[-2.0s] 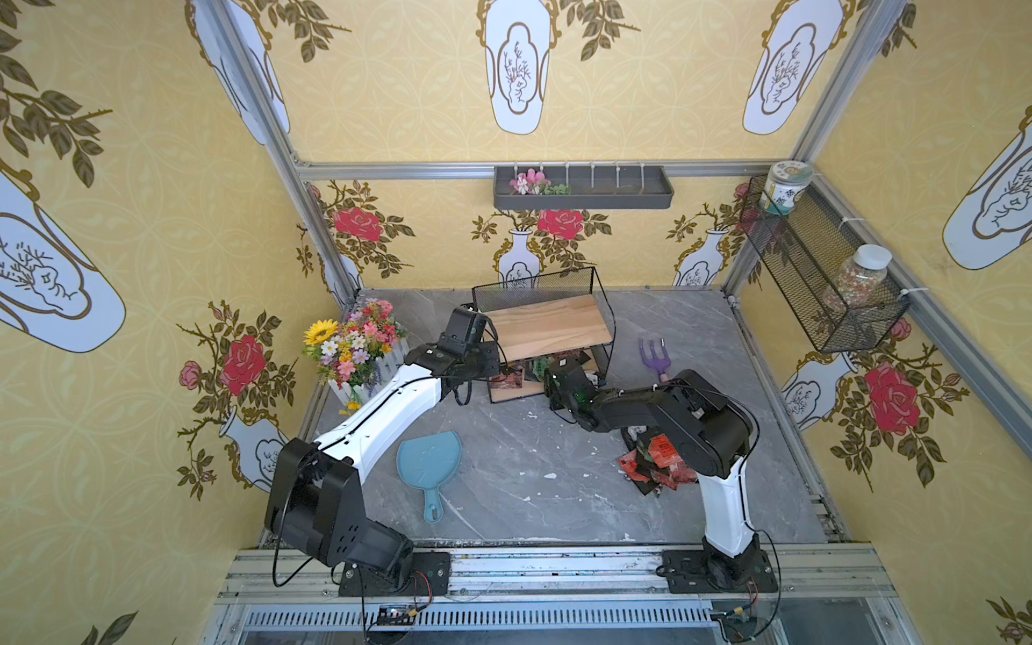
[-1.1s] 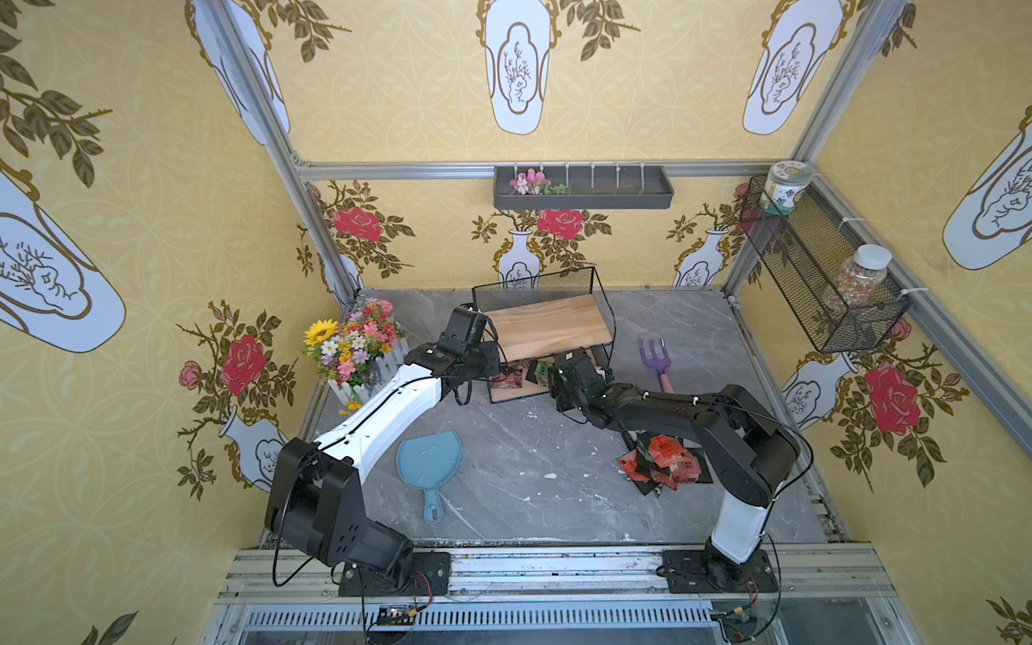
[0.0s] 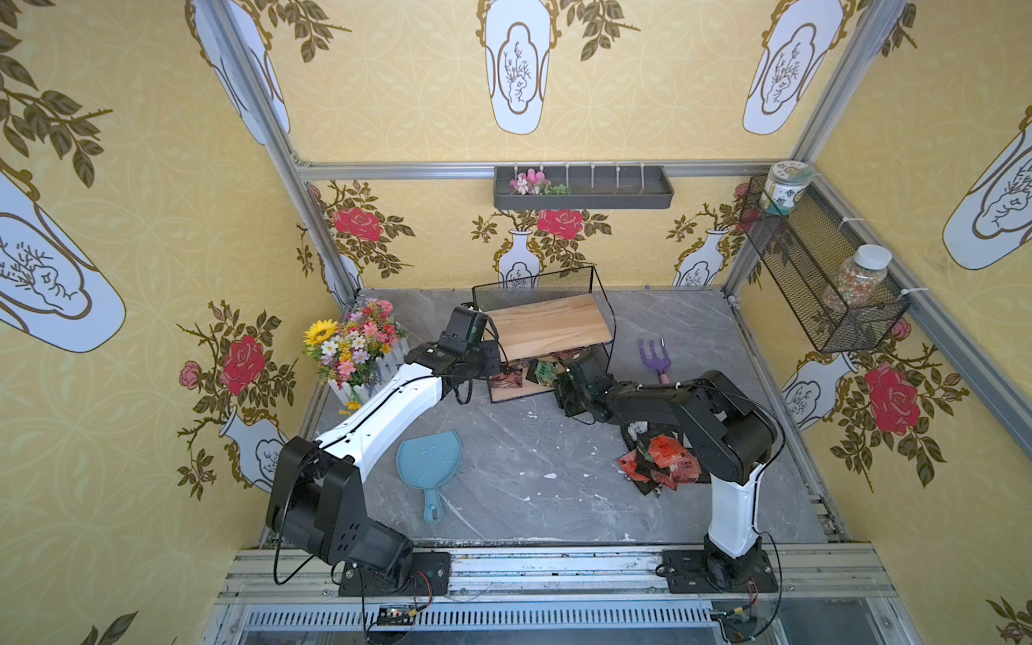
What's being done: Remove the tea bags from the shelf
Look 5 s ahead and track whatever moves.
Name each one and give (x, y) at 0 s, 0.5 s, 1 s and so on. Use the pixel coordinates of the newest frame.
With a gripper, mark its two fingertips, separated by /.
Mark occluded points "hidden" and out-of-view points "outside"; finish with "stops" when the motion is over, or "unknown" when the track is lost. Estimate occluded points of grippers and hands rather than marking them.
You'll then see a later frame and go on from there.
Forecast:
green tea bag: (543, 372) (543, 372) (548, 374) (546, 371) (545, 368) (596, 388) (645, 428) (652, 454) (655, 464) stops
right gripper: (556, 376)/(558, 390) (556, 376)/(558, 389) (561, 374)/(561, 384) (558, 371)/(560, 377) (559, 368)/(561, 373) (609, 386)/(611, 391) (657, 418)/(659, 426) (667, 419)/(676, 446) (606, 403)/(621, 431) (581, 378)/(590, 400) (577, 375)/(582, 395)

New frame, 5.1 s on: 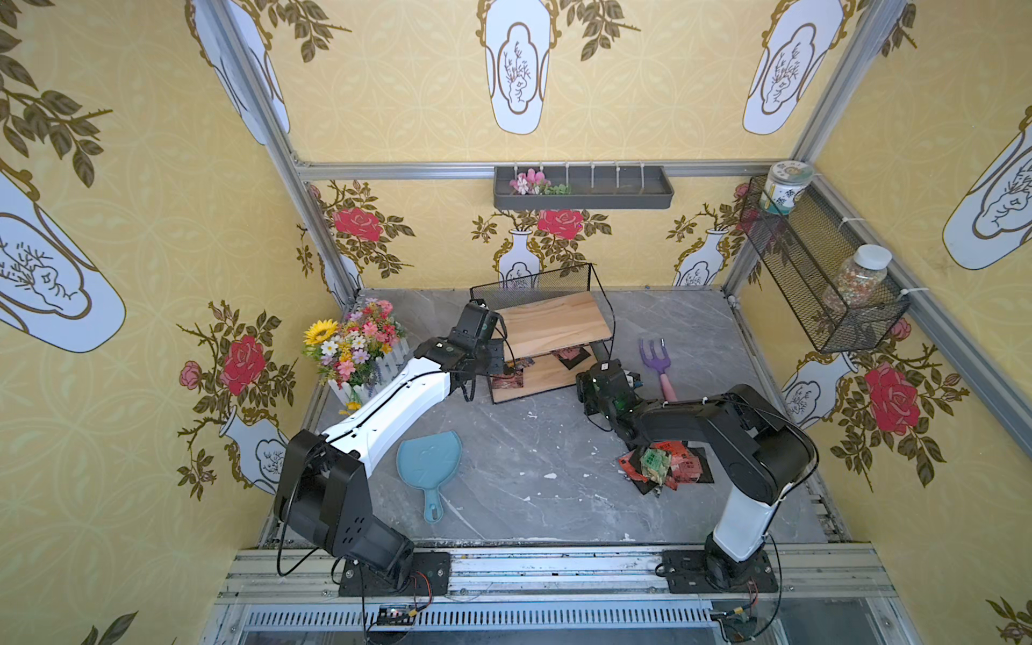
red and black tea bag: (571, 355) (572, 355) (572, 356) (568, 360) (564, 363) (563, 364) (565, 366) (566, 366) (566, 366) (562, 371) (568, 381)
right gripper: (577, 376)/(582, 395) (571, 364)/(574, 382) (566, 360)/(569, 374) (569, 363)/(570, 377) (571, 366)/(571, 379) (572, 366)/(574, 381) stops

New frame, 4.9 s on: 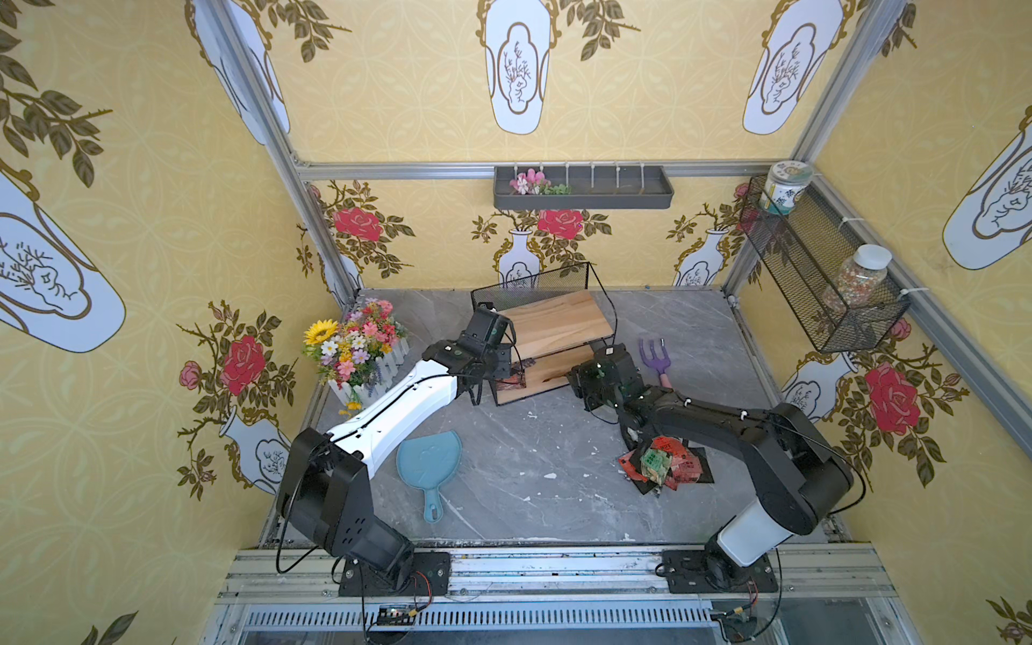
red and black tea bag: (560, 376) (600, 401) (635, 431) (640, 439) stops
right gripper: (569, 372)/(571, 379) (612, 395)/(613, 402) (646, 425)/(649, 434) (635, 422)/(644, 443) (578, 409)/(591, 431) (529, 388)/(540, 406) (519, 377)/(526, 393) (519, 378)/(526, 392) (523, 382)/(531, 398) stops

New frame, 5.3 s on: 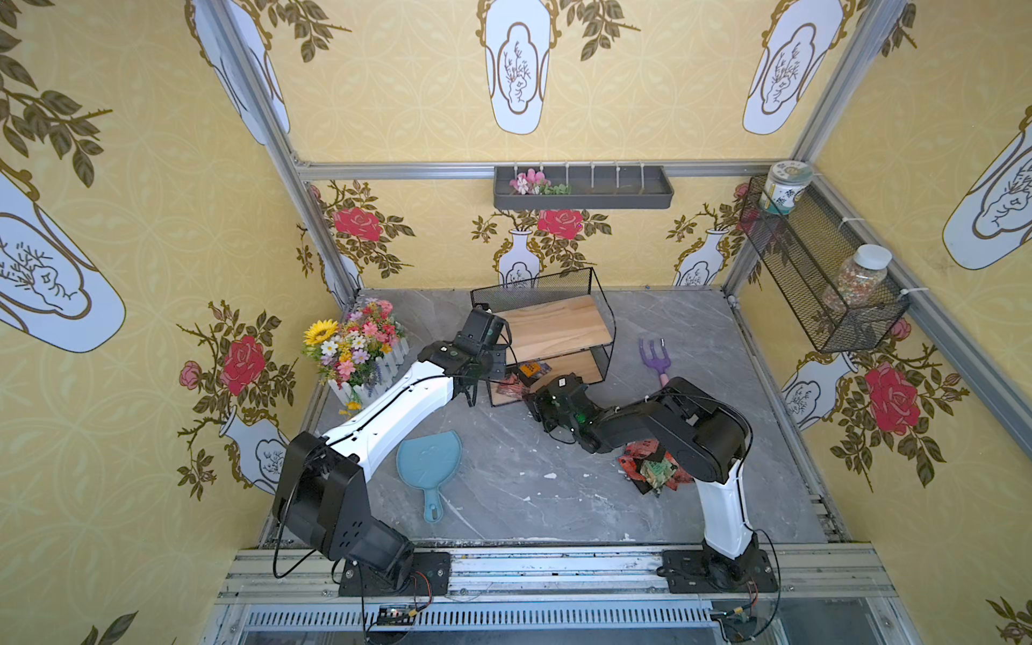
red and black tea bag: (513, 385) (514, 387) (523, 389) (567, 408) (595, 442) (599, 454) stops
right gripper: (524, 390)/(529, 402) (525, 387)/(529, 396) (534, 386)/(536, 392) (576, 403)/(578, 410) (607, 438)/(609, 445) (616, 442)/(624, 465) (578, 418)/(592, 444) (544, 390)/(554, 411) (529, 372)/(535, 390) stops

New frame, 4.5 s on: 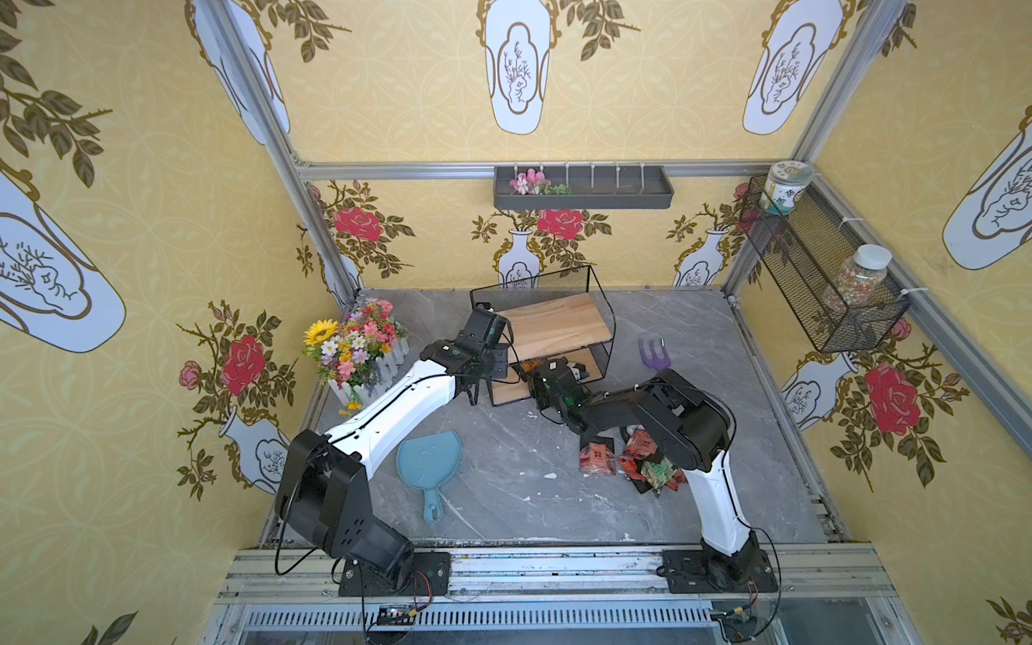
orange and black tea bag: (529, 369) (530, 373) (531, 376) (532, 377) (533, 376) (534, 376) (535, 372) (543, 369) (579, 384) (606, 434) (604, 450)
right gripper: (527, 371)/(532, 385) (532, 377)/(536, 389) (535, 380)/(538, 391) (535, 381)/(539, 392) (535, 381)/(539, 391) (535, 382)/(539, 390) (539, 377)/(541, 385) (550, 374)/(552, 380) (588, 389)/(590, 396) (614, 435)/(615, 441) (617, 448)/(621, 459)

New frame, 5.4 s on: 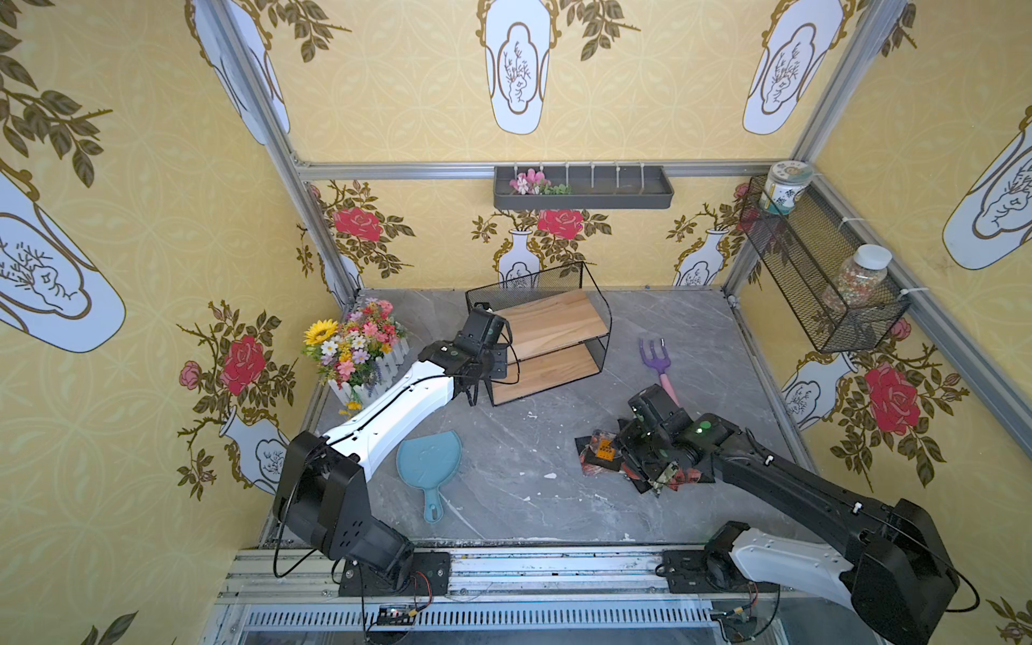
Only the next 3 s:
left gripper: (497, 366)/(480, 369) (505, 353)/(474, 358) (461, 374)/(429, 379) (421, 397)/(379, 403) (419, 382)/(371, 391) (409, 382)/(364, 392) (408, 381)/(363, 392)
right gripper: (616, 435)/(627, 464) (624, 393)/(650, 416) (677, 360)/(705, 384) (681, 393)/(708, 406) (667, 392)/(701, 396) stops

